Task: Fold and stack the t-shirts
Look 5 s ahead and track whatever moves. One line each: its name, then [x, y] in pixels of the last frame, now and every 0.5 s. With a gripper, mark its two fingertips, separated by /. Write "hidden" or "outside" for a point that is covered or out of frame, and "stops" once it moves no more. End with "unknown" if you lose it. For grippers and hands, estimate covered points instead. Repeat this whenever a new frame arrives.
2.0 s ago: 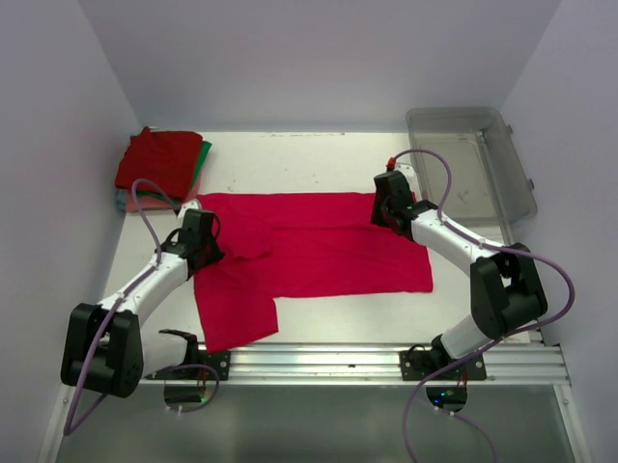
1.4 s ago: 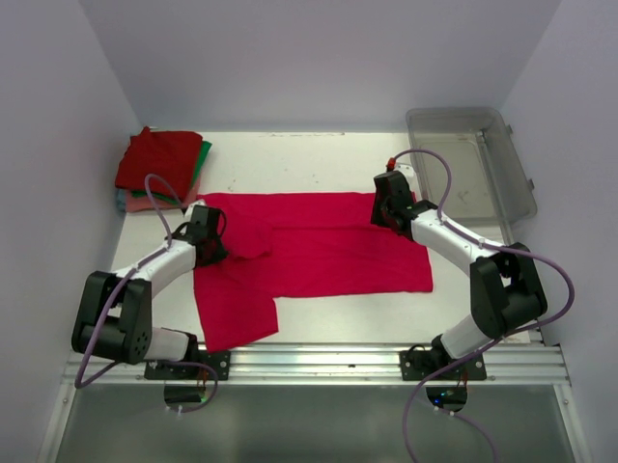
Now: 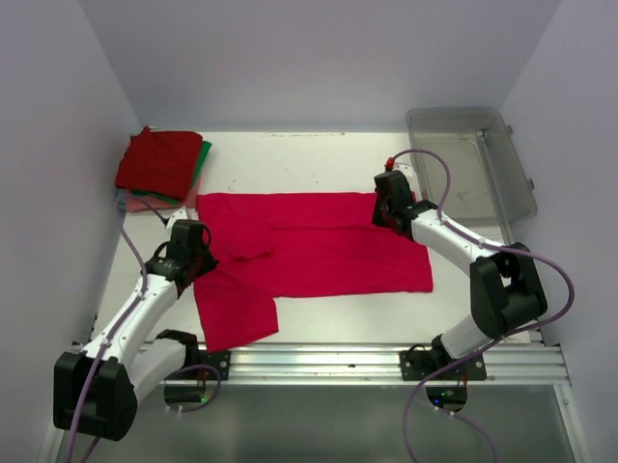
robot's left gripper: [209, 262]/[211, 261] [215, 276]/[215, 276] [213, 281]/[213, 281] [204, 295]/[204, 295] [212, 261]/[212, 261] [217, 259]/[217, 259] [207, 263]/[222, 250] [211, 273]/[220, 266] stops

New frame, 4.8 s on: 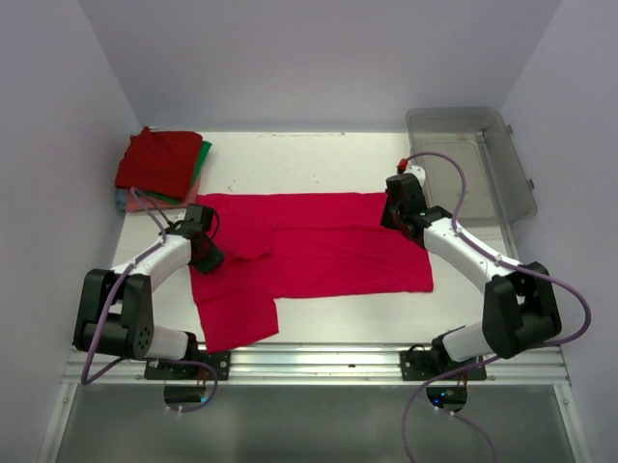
robot's left gripper: [212, 268]/[218, 264] [211, 265]/[217, 261] [213, 265]/[217, 262] [214, 262]/[216, 261] [214, 263]/[216, 261] [215, 262]/[215, 262] [211, 265]/[211, 265] [205, 268]/[205, 268] [197, 271]/[222, 254] [223, 312]/[255, 305] [226, 300]/[255, 307]
robot's right gripper: [388, 217]/[388, 217] [388, 218]/[388, 218] [388, 219]/[388, 219] [388, 219]/[388, 219] [388, 219]/[388, 219] [388, 219]/[388, 219] [388, 219]/[388, 219] [388, 219]/[388, 219] [382, 218]/[399, 221] [384, 246]/[402, 249] [383, 248]/[400, 251]

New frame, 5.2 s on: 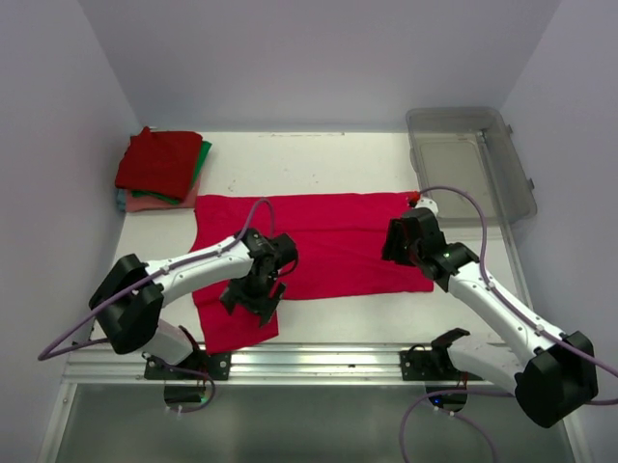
crimson t-shirt: [296, 257] [296, 257] [297, 256] [297, 256] [298, 254] [298, 254] [298, 254] [299, 253] [301, 250] [305, 241] [305, 237]
robot's left gripper: [232, 313]/[259, 325] [235, 339]/[259, 351] [246, 347]/[249, 349] [254, 330]/[254, 330] [252, 313]/[252, 313] [249, 311]/[249, 311] [249, 310]/[249, 310] [249, 311]/[249, 311] [243, 296]/[243, 296] [221, 266]/[221, 266] [220, 250]/[220, 250]
robot's right gripper: [384, 250]/[401, 252] [386, 251]/[403, 254] [390, 253]/[404, 255] [419, 258]/[436, 265] [426, 271]/[440, 282] [425, 273]/[431, 278] [425, 277]/[440, 290] [427, 286]/[429, 288] [430, 279]/[430, 279] [426, 262]/[426, 262] [424, 242]/[424, 242]

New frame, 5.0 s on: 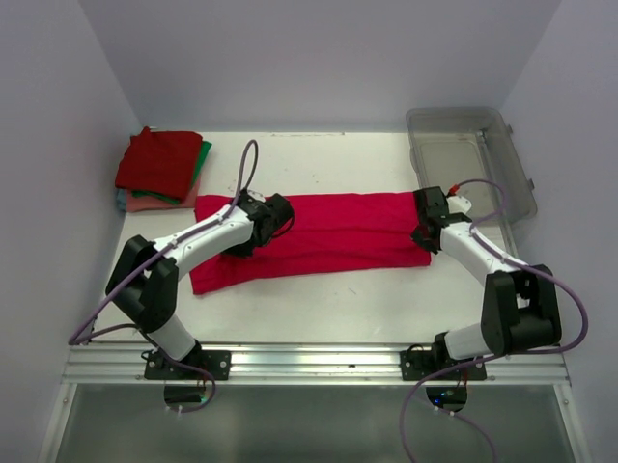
crimson t-shirt: [305, 237] [306, 233] [306, 231] [306, 230] [306, 230] [306, 230] [306, 229] [308, 226] [316, 249] [315, 259] [310, 264]
robot's left gripper: [220, 251]/[220, 251] [225, 232]/[225, 232] [223, 224]/[223, 224] [228, 213]/[228, 213] [208, 205]/[237, 212] [238, 236]/[240, 236] [245, 250]/[245, 250] [244, 231]/[244, 231] [260, 200]/[260, 200] [284, 193]/[284, 193] [262, 177]/[275, 174]
robot's right gripper: [424, 242]/[424, 242] [422, 228]/[422, 228] [420, 226]/[420, 226] [418, 220]/[418, 220] [406, 212]/[426, 224] [406, 199]/[406, 199] [386, 234]/[386, 234] [375, 248]/[375, 248] [346, 299]/[346, 299] [288, 349]/[288, 349] [256, 258]/[282, 243]

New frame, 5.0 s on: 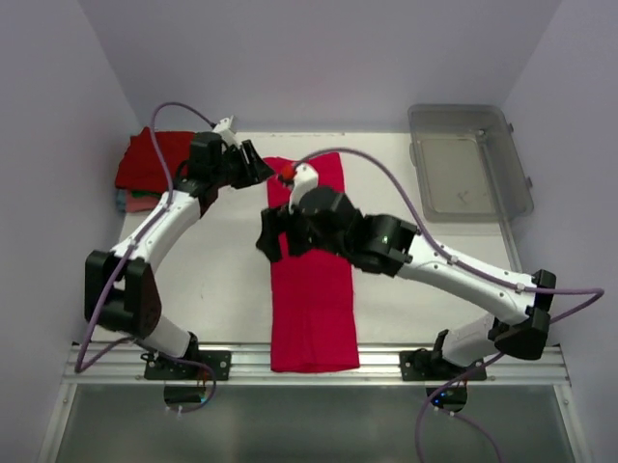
robot's left gripper: [260, 176]/[273, 173] [249, 238]/[262, 236] [248, 251]/[261, 248] [249, 255]/[262, 252] [250, 257]/[263, 254] [250, 259]/[263, 256] stops
robot's right gripper: [258, 241]/[285, 227] [282, 176]/[302, 168] [300, 181]/[309, 179] [295, 195]/[304, 193] [280, 194]/[284, 192] [289, 195]/[295, 192] [295, 200]/[295, 200] [300, 190]/[300, 190] [319, 174]/[319, 174] [322, 178]/[345, 174] [342, 188]/[369, 185]

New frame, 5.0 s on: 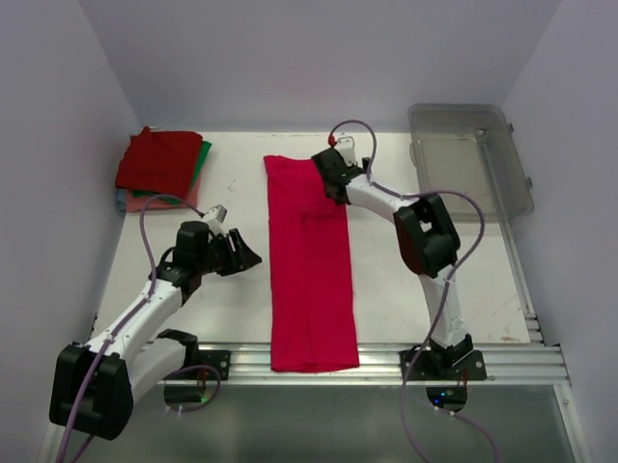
crimson t-shirt: [310, 264] [310, 264] [310, 264] [310, 264] [310, 264] [310, 264] [310, 263] [310, 251] [309, 234] stops
robot's left gripper: [247, 262]/[260, 259] [267, 305]/[278, 303] [263, 357]/[273, 352] [260, 378]/[272, 374] [272, 370]/[284, 368] [274, 361]/[286, 360] [278, 365]/[278, 365] [282, 332]/[282, 332] [268, 288]/[272, 289] [274, 267]/[277, 267] [267, 254]/[294, 258]
robot's right gripper: [342, 188]/[369, 185] [345, 267]/[373, 264] [356, 333]/[379, 335] [352, 354]/[373, 358] [340, 356]/[354, 360] [340, 357]/[353, 360] [352, 358]/[352, 358] [341, 325]/[341, 325] [351, 279]/[351, 279] [341, 263]/[341, 263] [339, 261]/[339, 261]

